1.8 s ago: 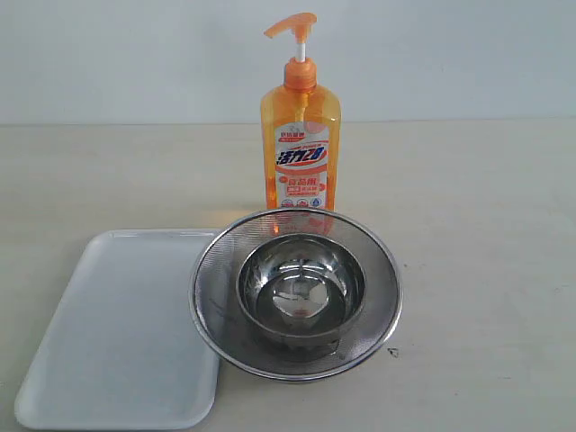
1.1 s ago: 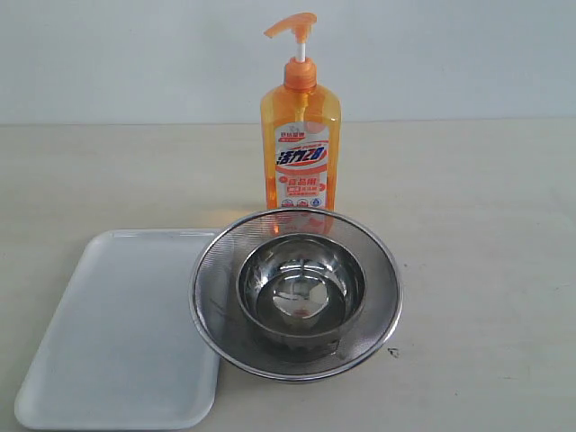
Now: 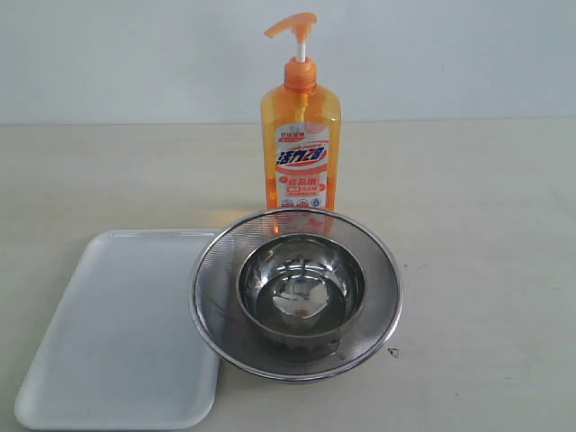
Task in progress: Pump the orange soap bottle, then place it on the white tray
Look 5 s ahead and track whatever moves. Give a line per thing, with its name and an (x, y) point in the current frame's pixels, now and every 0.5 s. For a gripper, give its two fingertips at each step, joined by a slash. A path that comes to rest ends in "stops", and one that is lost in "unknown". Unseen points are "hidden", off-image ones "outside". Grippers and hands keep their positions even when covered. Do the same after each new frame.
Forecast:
robot's right gripper: outside outside (475, 128)/(475, 128) (384, 124)/(384, 124) (378, 141)/(378, 141) (369, 158)/(386, 123) (307, 159)/(320, 103) (289, 165)/(300, 115) (288, 152)/(294, 120) (288, 146)/(297, 117) (290, 139)/(302, 111)

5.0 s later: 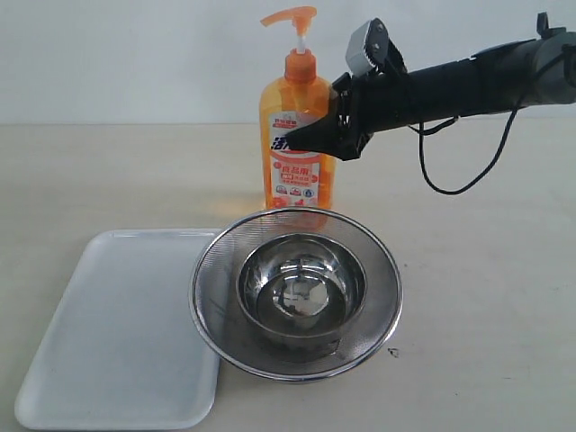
orange soap pump bottle: (299, 137) (365, 92) (426, 65) (490, 62) (510, 122) (479, 185) (453, 213) (446, 225) (445, 222) (440, 224) (437, 225)
robot's left gripper: outside outside outside outside outside outside outside (40, 7)/(43, 8) outside (396, 19)/(400, 22) (418, 75)/(421, 78)
robot's right gripper: (290, 139)/(302, 111) (343, 67)/(364, 36) (408, 65)/(432, 34) (456, 60)/(493, 26) (495, 87)/(559, 60) (441, 196)/(507, 163) (420, 214)/(478, 172) (412, 229)/(467, 184) (410, 229)/(464, 188) (405, 228)/(459, 187) (404, 228)/(458, 188)

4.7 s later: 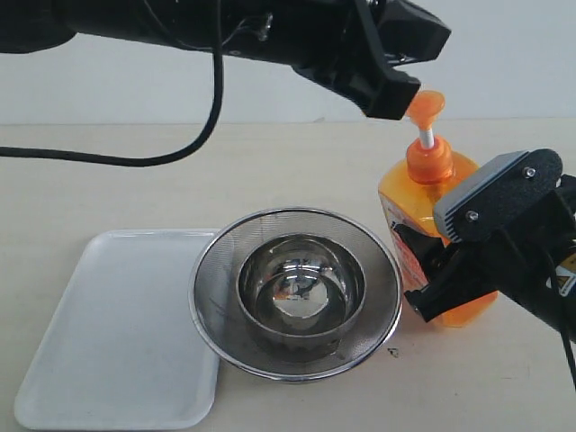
robot's left gripper: (435, 31)/(439, 35) (415, 79)/(419, 82) (412, 94)/(415, 98) (420, 70)/(423, 73) (422, 85)/(426, 88) (425, 93)/(429, 96) (415, 117)/(418, 120) (417, 118)/(420, 122) (417, 99)/(420, 103) outside (439, 85)/(443, 88)

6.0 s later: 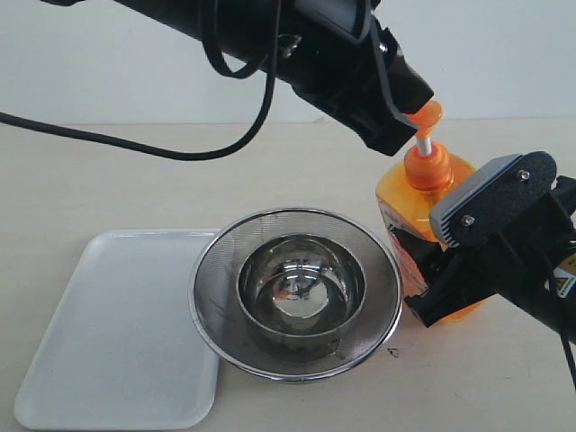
orange soap pump bottle: (435, 225) (435, 225) (435, 226) (435, 226) (437, 224) (450, 195) (472, 67) (184, 31) (59, 185) (70, 239) (79, 247)
robot's left gripper: (420, 97)/(423, 101) (425, 100)/(428, 104) (417, 113)/(420, 116) (417, 112)/(420, 116) (401, 33)/(405, 37) outside outside stops
robot's right gripper: (402, 234)/(454, 192) (402, 234)/(455, 192) (402, 235)/(453, 192) (402, 235)/(453, 192) (402, 234)/(454, 192) (428, 220)/(485, 181) (433, 44)/(512, 1) outside outside/(71, 105) (19, 222)/(89, 179) (20, 237)/(98, 191)

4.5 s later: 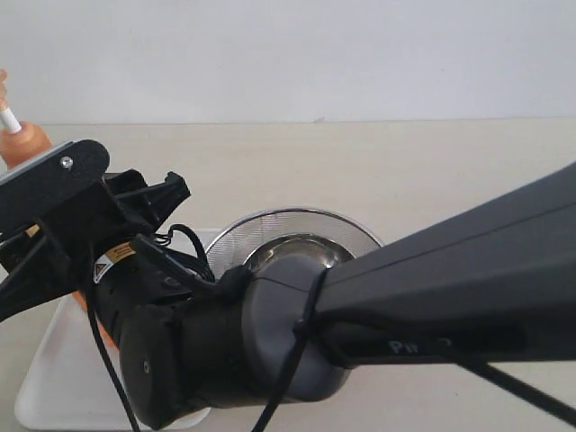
orange soap pump bottle: (70, 239) (79, 247) (84, 247) (90, 247) (92, 247) (92, 247) (94, 247) (98, 247) (103, 247) (103, 243) (103, 241)
robot's left gripper: outside outside outside outside outside outside (17, 234)/(22, 236) (19, 228)/(24, 230) (16, 217)/(21, 219) (28, 206)/(32, 208) (8, 202)/(13, 204)
robot's right gripper: (19, 222)/(89, 179) (20, 237)/(98, 191) outside/(94, 141) (36, 125)/(162, 57) (167, 181)/(172, 177) (189, 137)/(189, 137) (169, 193)/(169, 193) (154, 217)/(154, 217) (154, 207)/(154, 207) (146, 217)/(146, 217) (147, 213)/(147, 213)

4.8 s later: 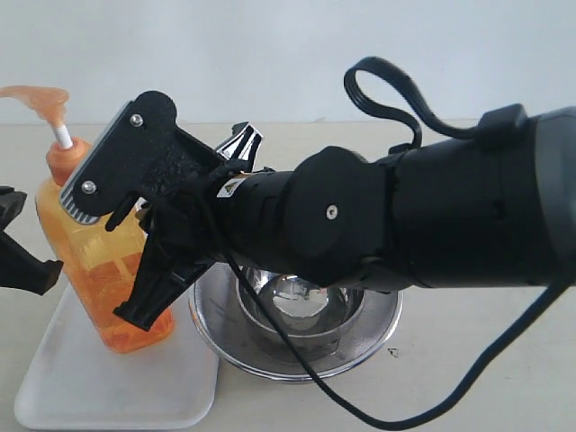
robot's left gripper: (9, 199)/(14, 201) (23, 209)/(28, 211) (29, 188)/(34, 190) (37, 195)/(42, 198) (29, 192)/(34, 194) (24, 200)/(29, 202) (26, 216)/(31, 217) (17, 216)/(22, 218) outside outside outside
robot's right gripper: (147, 213)/(147, 213) (144, 216)/(144, 216) (138, 197)/(138, 197) (164, 199)/(164, 199) (121, 246)/(121, 246) (128, 227)/(128, 227) (141, 207)/(141, 207) (142, 204)/(142, 204) (212, 125)/(212, 125) (316, 85)/(316, 85) (322, 75)/(322, 75)

